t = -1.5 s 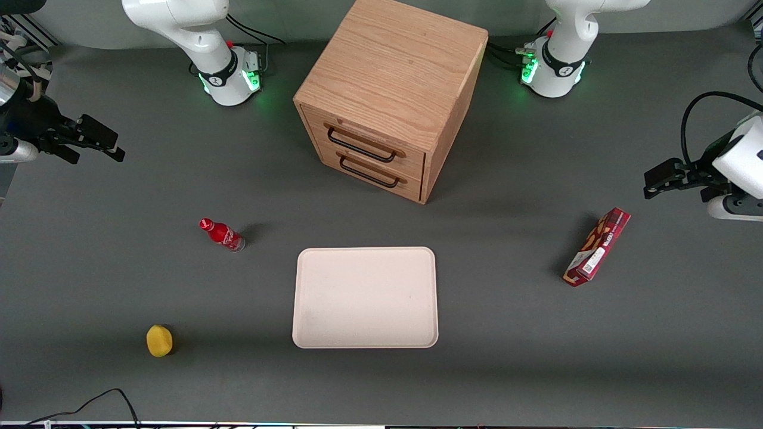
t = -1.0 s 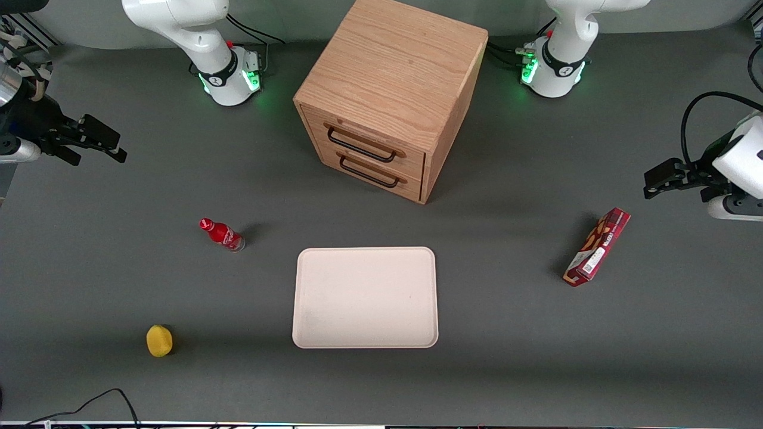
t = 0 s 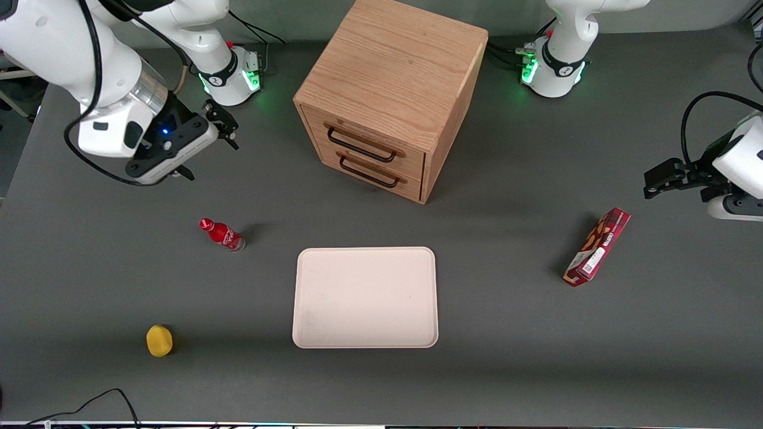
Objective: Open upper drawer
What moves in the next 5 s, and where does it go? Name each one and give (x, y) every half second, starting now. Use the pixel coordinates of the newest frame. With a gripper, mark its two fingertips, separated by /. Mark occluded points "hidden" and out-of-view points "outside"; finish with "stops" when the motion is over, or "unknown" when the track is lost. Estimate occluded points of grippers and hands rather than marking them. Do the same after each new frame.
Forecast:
gripper: (194, 176)/(235, 148) (260, 191)/(292, 157) (320, 180)/(343, 145) (330, 192)/(350, 157) (340, 187)/(358, 152) (341, 188)/(359, 153) (350, 182)/(366, 146) (351, 183)/(366, 148) (350, 181)/(365, 147) (350, 182)/(366, 148) (352, 186)/(367, 153)

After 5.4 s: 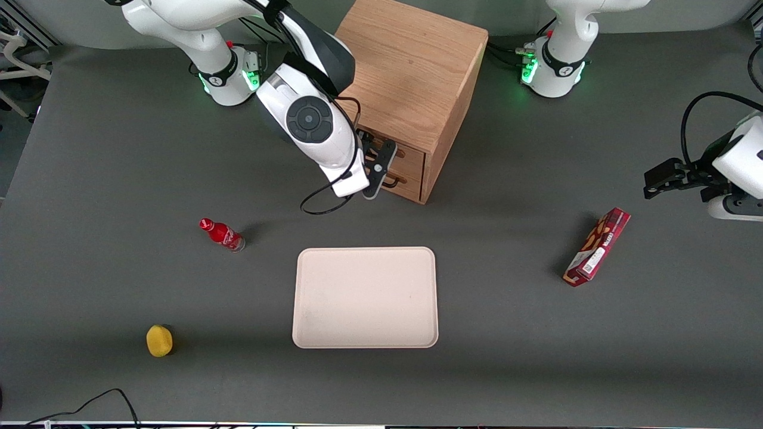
wooden upper drawer with black handle: (386, 93) (386, 93) (379, 108) (372, 122) (365, 137) (359, 149) (353, 160) (347, 172) (343, 181) (339, 188) (339, 188)
gripper: (353, 187)/(368, 154) (351, 191)/(366, 158) (338, 207)/(354, 174) (332, 224)/(349, 191) (326, 238)/(344, 204) (319, 250)/(337, 217) (311, 264)/(330, 230) (304, 276)/(323, 242) (297, 288)/(316, 253) (291, 297)/(311, 262) (291, 298)/(310, 263)

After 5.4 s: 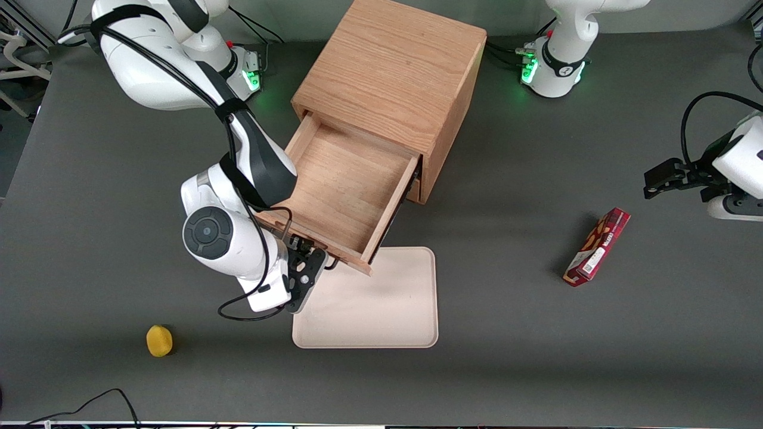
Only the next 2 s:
gripper: (291, 295)/(309, 260) (283, 288)/(302, 252) (272, 268)/(296, 230) (172, 233)/(209, 196) (117, 185)/(163, 167)

